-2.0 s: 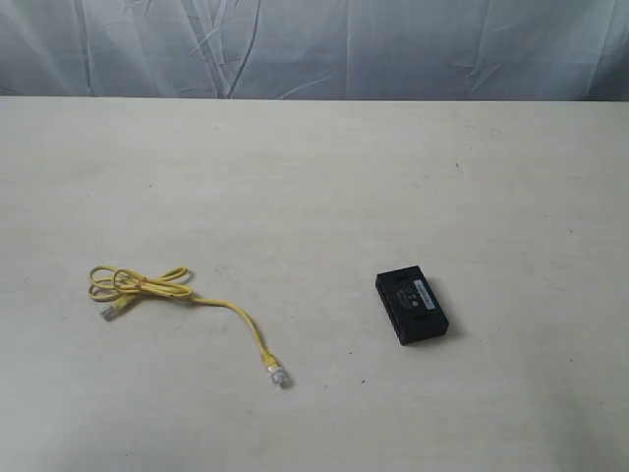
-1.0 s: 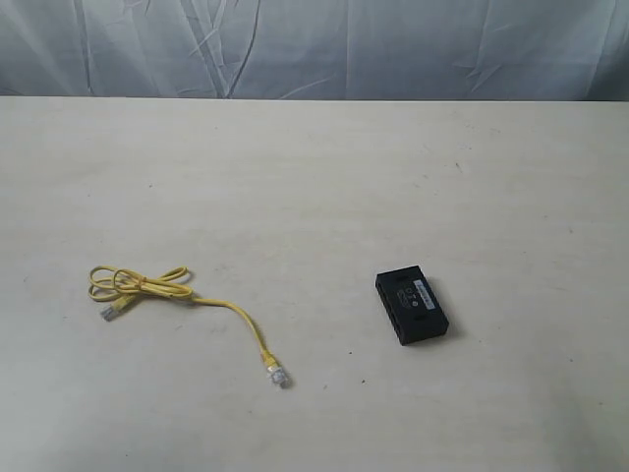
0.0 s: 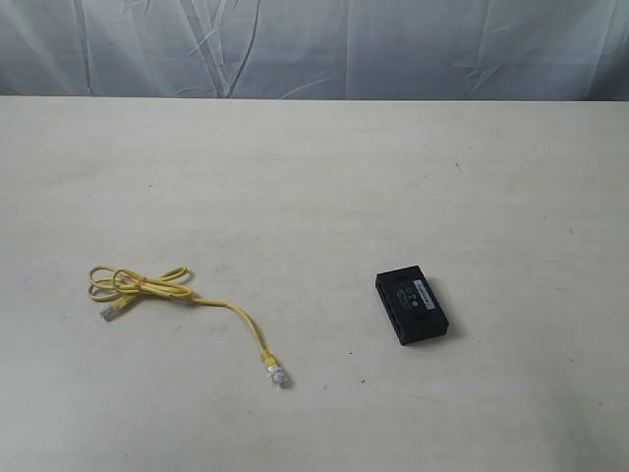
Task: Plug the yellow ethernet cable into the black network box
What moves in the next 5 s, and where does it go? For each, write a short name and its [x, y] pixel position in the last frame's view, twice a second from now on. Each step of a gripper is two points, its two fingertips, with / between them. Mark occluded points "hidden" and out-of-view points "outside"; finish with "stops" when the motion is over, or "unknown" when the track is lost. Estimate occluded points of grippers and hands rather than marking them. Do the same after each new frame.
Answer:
yellow ethernet cable: [167, 297] [167, 297] [167, 297] [167, 297] [167, 297] [167, 297] [167, 297] [167, 297] [156, 314] [143, 338] [137, 352]
robot's left gripper: outside outside [88, 256]/[89, 256] [219, 292]/[219, 293] [268, 343]/[263, 351] [277, 333]/[260, 355] [272, 334]/[261, 348] [271, 327]/[250, 347] [263, 334]/[261, 337] [257, 320]/[256, 323] [261, 309]/[260, 312]

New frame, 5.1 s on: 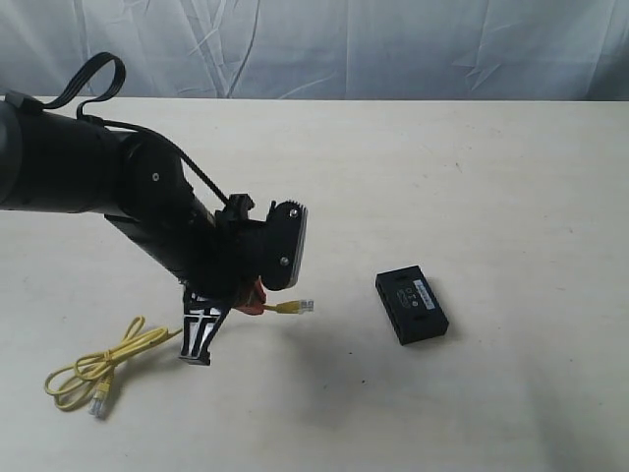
yellow ethernet cable: [138, 352] [145, 352] [152, 355] [157, 359] [161, 363] [182, 361] [200, 360] [200, 360] [197, 363] [189, 389] [198, 413]
black network box: [412, 305] [412, 305] [412, 305] [412, 305] [412, 305] [412, 305] [410, 305] [406, 306] [400, 308] [392, 309] [392, 309]
robot's left gripper: [261, 309]/[260, 312] [270, 304]/[270, 307] [274, 302]/[273, 305] [276, 301]/[276, 305] [280, 311]/[280, 314] [315, 303]/[315, 306] [313, 316]/[313, 319] [313, 317]/[313, 319] [313, 320]/[313, 323] [296, 339]/[297, 341] [287, 343]/[288, 345]
robot's right gripper: outside outside [546, 235]/[546, 235] [416, 279]/[417, 279] [414, 286]/[414, 286] [436, 251]/[436, 251] [422, 286]/[422, 286] [412, 284]/[422, 287] [399, 293]/[413, 295] [402, 291]/[405, 292] [402, 292]/[405, 293]

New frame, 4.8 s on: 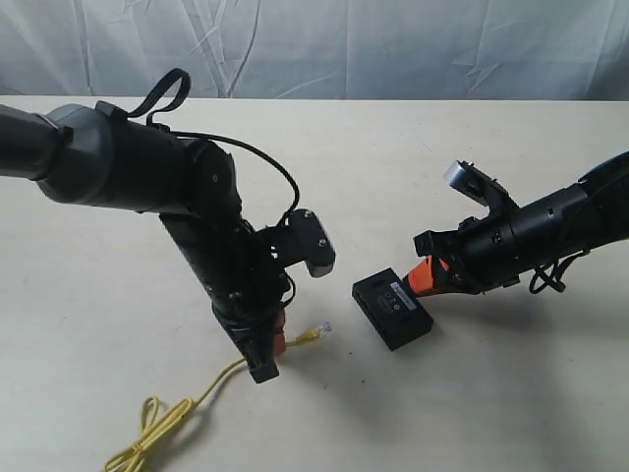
yellow ethernet cable: [183, 417] [214, 408] [220, 405] [224, 402] [227, 400] [221, 400] [220, 393] [223, 386] stops
robot's left gripper: [278, 352]/[279, 354] [300, 340]/[301, 342] [303, 331]/[304, 333] [316, 327]/[316, 330] [315, 327]/[315, 329] [307, 327]/[308, 330] [304, 310]/[305, 312] [303, 316]/[303, 319] [311, 314]/[312, 316] [313, 314]/[313, 316] [320, 315]/[320, 318]

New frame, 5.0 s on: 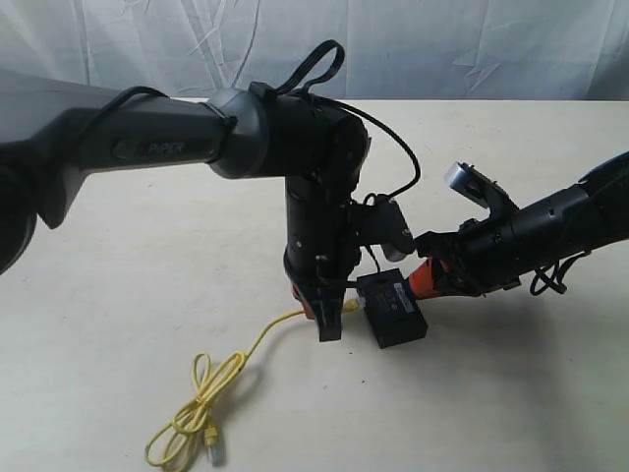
yellow ethernet cable: [228, 385] [230, 376] [230, 372] [230, 372] [230, 372] [230, 372] [230, 371] [219, 377] stops
robot's left gripper: [320, 315]/[320, 318] [323, 303]/[323, 305] [324, 301]/[324, 303] [324, 301]/[324, 303] [324, 300]/[324, 303] [324, 300]/[324, 302] [324, 300]/[324, 302] [334, 286]/[337, 308] [285, 250]/[290, 266] [144, 68]/[145, 69] outside
robot's right gripper: [401, 293]/[405, 294] [401, 293]/[404, 293] [401, 293]/[405, 294] [402, 293]/[405, 293] [400, 294]/[403, 293] [399, 293]/[402, 292] [400, 292]/[403, 292] [393, 296]/[396, 296] [410, 267]/[413, 267] [514, 198]/[514, 198] outside

